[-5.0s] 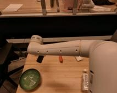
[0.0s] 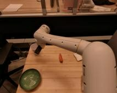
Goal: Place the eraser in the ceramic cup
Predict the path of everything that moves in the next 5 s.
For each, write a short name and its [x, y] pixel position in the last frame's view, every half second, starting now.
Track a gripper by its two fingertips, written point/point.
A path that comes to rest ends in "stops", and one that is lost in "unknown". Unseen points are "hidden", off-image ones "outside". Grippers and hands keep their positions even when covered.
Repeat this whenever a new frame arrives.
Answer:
black eraser: [38, 50] [37, 50] [37, 51] [36, 51] [35, 51] [35, 52] [35, 51] [35, 49] [35, 46] [34, 45] [35, 45]
robot's right gripper: [39, 47]/[38, 46] [38, 47]/[37, 47] [37, 47]/[36, 47] [36, 48]/[35, 47] [36, 49]/[33, 48] [36, 49]/[33, 48] [35, 49]/[34, 48] [36, 45]/[36, 45] [35, 42]/[34, 42] [34, 42]/[34, 41] [37, 43]/[32, 40]

